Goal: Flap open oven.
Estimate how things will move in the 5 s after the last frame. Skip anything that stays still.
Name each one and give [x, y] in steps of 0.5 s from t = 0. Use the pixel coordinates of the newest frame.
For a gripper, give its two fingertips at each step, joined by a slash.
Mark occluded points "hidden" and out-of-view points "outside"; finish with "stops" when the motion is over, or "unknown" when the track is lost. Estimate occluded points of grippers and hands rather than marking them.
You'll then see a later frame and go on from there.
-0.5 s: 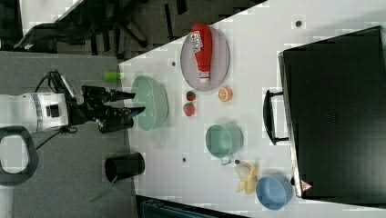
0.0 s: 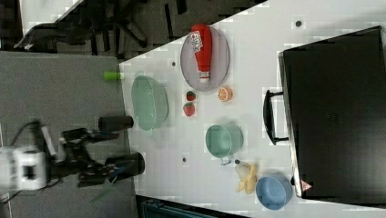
oven door with black handle: [286, 116] [286, 116] [286, 116] [286, 116] [286, 116] [286, 116] [286, 116] [286, 116] [282, 116] [276, 116] [272, 115]
robot gripper: [119, 135]/[125, 168] [136, 139]/[141, 161] [154, 142]/[157, 154] [179, 143]/[181, 148] [213, 139]/[213, 144] [248, 135]/[246, 139] [274, 131]/[269, 134] [285, 125]/[280, 127] [279, 121]/[274, 123] [268, 118]/[265, 120] [261, 116]/[258, 117]

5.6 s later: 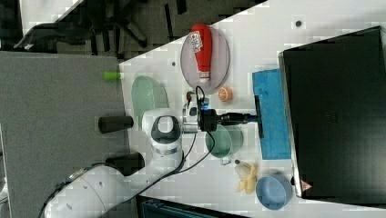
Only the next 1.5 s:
robot gripper: [261, 119]/[258, 119] [261, 119]/[258, 120] [237, 111]/[234, 112] [216, 104]/[213, 105]

